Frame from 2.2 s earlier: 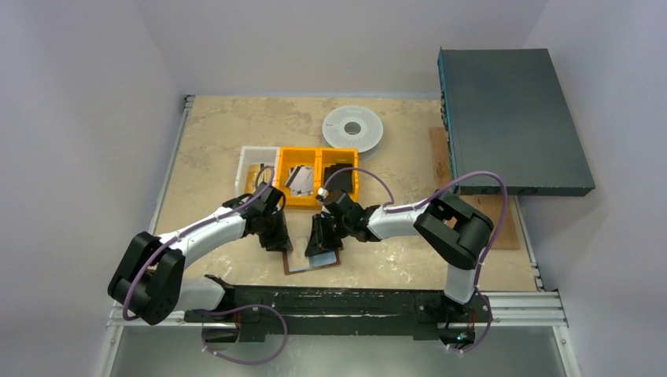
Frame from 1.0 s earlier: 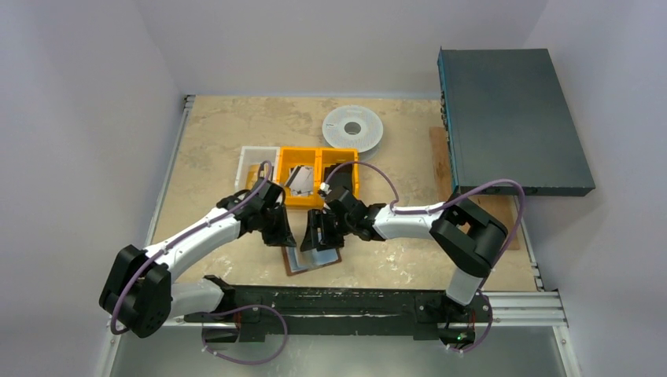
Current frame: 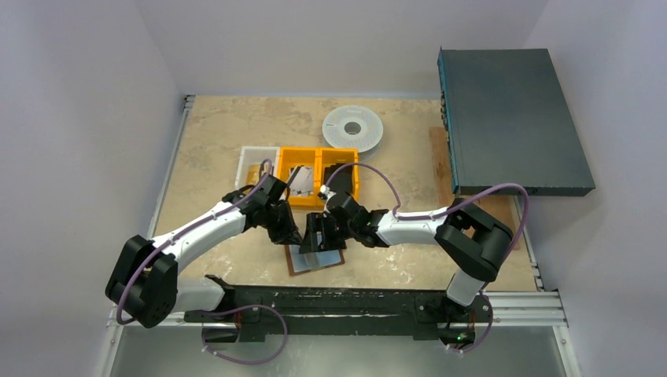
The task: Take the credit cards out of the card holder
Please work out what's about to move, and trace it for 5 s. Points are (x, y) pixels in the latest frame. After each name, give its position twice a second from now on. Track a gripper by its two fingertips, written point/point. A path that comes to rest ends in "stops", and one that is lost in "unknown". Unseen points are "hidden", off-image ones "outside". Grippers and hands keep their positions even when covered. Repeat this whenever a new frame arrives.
brown card holder with clear sleeves: (315, 257) (316, 255) (320, 252) (322, 251) stops
robot's left gripper: (303, 242)/(303, 242) (300, 243)/(305, 241) (295, 242)/(305, 238) (298, 241)/(307, 237) (302, 244)/(310, 241) (306, 241)/(314, 238) (308, 241)/(315, 239) (312, 242)/(319, 240) (312, 242)/(319, 240) stops
robot's right gripper: (300, 251)/(317, 249) (303, 251)/(316, 249) (309, 249)/(322, 249) (313, 247)/(325, 248) (317, 245)/(330, 248) (321, 242)/(334, 246) (324, 240)/(337, 244) (329, 238)/(343, 241) (333, 234)/(346, 236) (336, 234)/(344, 235) (336, 240)/(340, 240)

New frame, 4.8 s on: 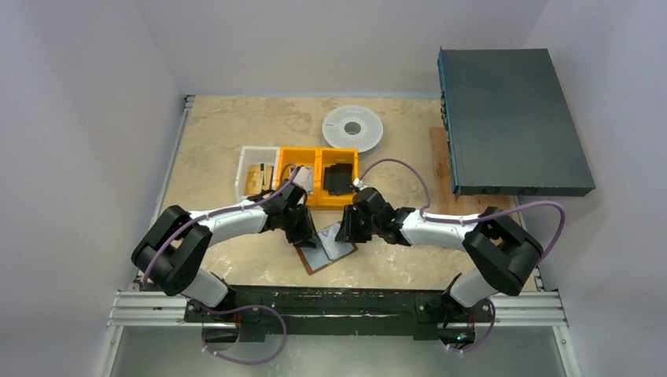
silver credit card: (336, 242) (336, 242) (336, 242) (335, 243) (332, 244) (328, 245) (324, 246) (323, 247) (321, 247) (319, 248) (312, 251)
robot's left gripper: (316, 245)/(321, 243) (317, 244)/(321, 242) (319, 247)/(322, 245) (323, 245)/(324, 245) (318, 247)/(319, 246) (313, 247)/(313, 247) (310, 247)/(311, 247) (312, 251)/(314, 250) (314, 251)/(315, 250) (309, 251)/(310, 251) (298, 258)/(299, 258)

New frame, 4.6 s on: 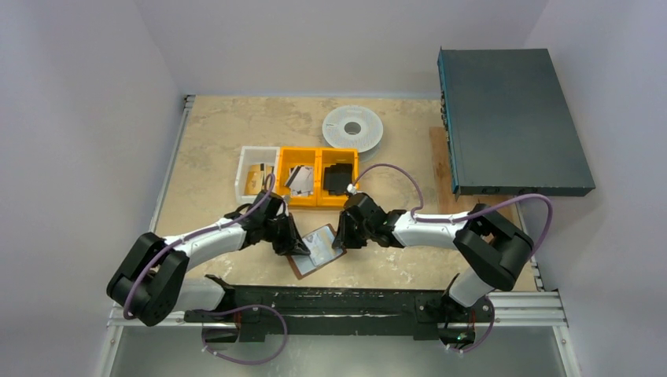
silver credit card: (318, 248) (310, 251) (303, 253) (298, 246) (295, 219) (294, 189) (296, 179) stops
robot's left gripper: (308, 252)/(309, 252) (298, 258)/(299, 258) (293, 255)/(294, 255) (292, 248)/(293, 248) (289, 226)/(290, 226) (290, 177)/(291, 177) (289, 169)/(296, 167) (275, 175)/(295, 170) (268, 213)/(287, 209) (263, 235)/(283, 230) (263, 239)/(283, 234)
robot's right gripper: (334, 245)/(337, 245) (334, 245)/(337, 245) (334, 245)/(338, 245) (320, 229)/(334, 229) (315, 221)/(339, 221) (321, 214)/(346, 214) (325, 214)/(351, 214) (326, 221)/(354, 221) (323, 243)/(345, 239) (321, 253)/(331, 250) (317, 254)/(328, 251)

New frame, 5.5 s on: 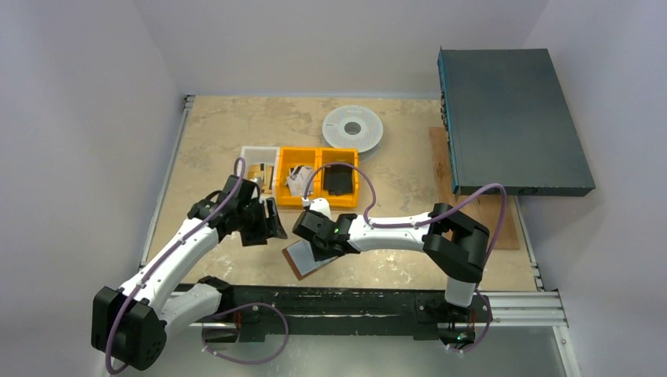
robot's left gripper: (268, 241)/(286, 236) (295, 241)/(300, 239) (309, 239)/(309, 239) (307, 242)/(308, 241) (307, 242)/(307, 242) (306, 242)/(307, 242) (301, 243)/(302, 243) (289, 235)/(293, 233) (281, 238)/(285, 236) (291, 241)/(295, 239) (300, 248)/(304, 246)
robot's right gripper: (318, 254)/(322, 253) (310, 256)/(313, 256) (315, 254)/(317, 254) (317, 242)/(326, 241) (320, 244)/(329, 243) (319, 247)/(329, 245) (317, 250)/(328, 248) (312, 254)/(321, 252) (295, 268)/(304, 265) (299, 251)/(309, 248) (322, 248)/(330, 245)

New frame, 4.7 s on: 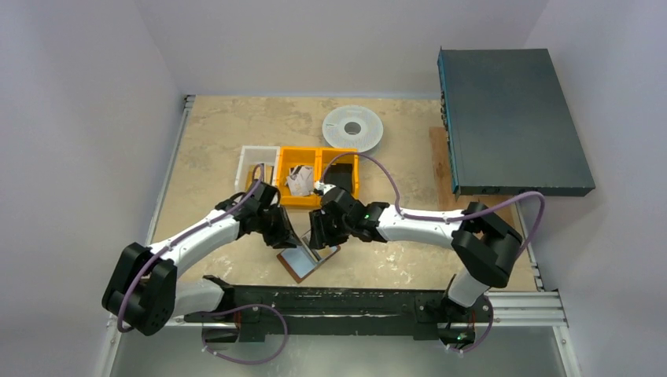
gold credit card with black stripe: (320, 247) (318, 246) (317, 247) (315, 248) (314, 249) (311, 251) (307, 252) (302, 254) (295, 253) (289, 244) (277, 206)
robot's left gripper: (297, 245)/(300, 243) (302, 248)/(305, 246) (301, 251)/(305, 249) (304, 251)/(307, 250) (305, 257)/(307, 256) (305, 257)/(306, 256) (300, 258)/(301, 257) (295, 259)/(295, 259) (287, 257)/(288, 256) (285, 248)/(286, 248) (279, 216)/(279, 216)
robot's right gripper: (310, 246)/(321, 243) (323, 247)/(330, 245) (320, 255)/(325, 254) (319, 258)/(324, 257) (318, 258)/(323, 257) (319, 258)/(323, 257) (320, 257)/(324, 257) (320, 257)/(324, 256) (320, 256)/(324, 256) (315, 241)/(328, 239) (320, 222)/(348, 220)

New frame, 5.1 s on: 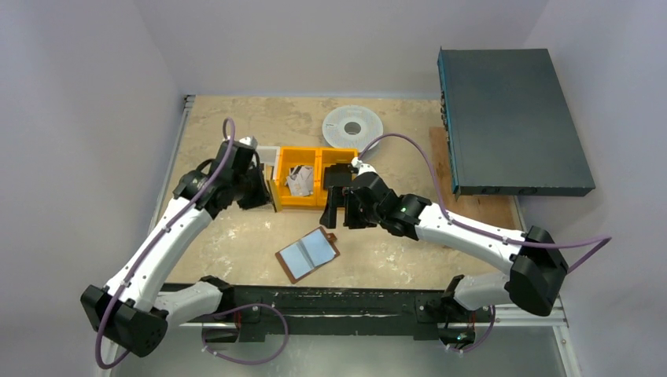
gold credit card with black stripe: (273, 194) (260, 179) (256, 182) (258, 181) (258, 181) hidden hidden (258, 181) stops
robot's left gripper: (271, 200)/(272, 200) (255, 172)/(256, 172) (252, 174)/(254, 174) (244, 171)/(262, 170) (246, 171)/(266, 168) (265, 198)/(285, 196) (279, 239)/(298, 236) (269, 265)/(284, 260) (277, 264)/(286, 261) (286, 256)/(294, 254) (285, 253)/(294, 251)
robot's right gripper: (321, 220)/(350, 219) (323, 219)/(352, 218) (325, 219)/(354, 217) (326, 219)/(355, 217) (327, 220)/(355, 218) (335, 229)/(363, 227) (333, 232)/(361, 230) (331, 238)/(358, 236) (332, 240)/(357, 238) (334, 241)/(347, 240) (331, 245)/(338, 243)

